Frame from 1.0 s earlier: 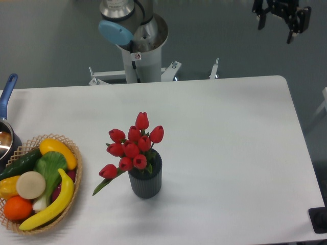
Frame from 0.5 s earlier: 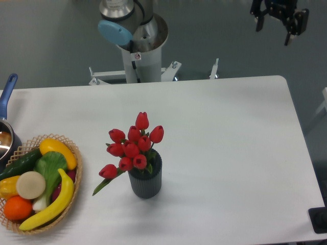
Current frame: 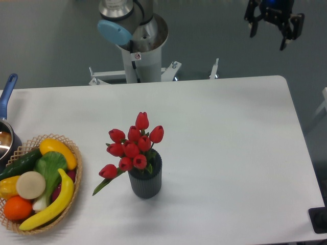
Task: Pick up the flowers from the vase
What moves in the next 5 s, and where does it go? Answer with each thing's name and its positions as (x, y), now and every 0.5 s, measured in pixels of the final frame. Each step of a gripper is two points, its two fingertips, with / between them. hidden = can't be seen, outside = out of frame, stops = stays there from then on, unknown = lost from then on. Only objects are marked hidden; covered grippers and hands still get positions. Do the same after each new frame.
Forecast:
gripper: (281, 48)/(253, 36) (267, 69)/(235, 61) (241, 96)/(211, 87) (215, 114)/(186, 102) (187, 134)/(163, 117) (169, 144)/(147, 124) (162, 153)/(140, 132) (160, 158)/(137, 136) (154, 167)/(132, 144) (151, 172)/(130, 148) (145, 171)/(131, 155)

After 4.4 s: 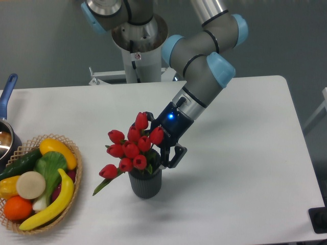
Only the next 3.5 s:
red tulip bouquet: (133, 151) (133, 152) (133, 154) (133, 149) (133, 139) (134, 127) (129, 110) (156, 96)
gripper: (152, 172)/(131, 148) (145, 171)/(131, 155) (144, 169)/(132, 156) (143, 165)/(130, 151) (144, 156)/(129, 142) (148, 146)/(130, 132) (147, 127)/(127, 113) (175, 115)/(151, 102)

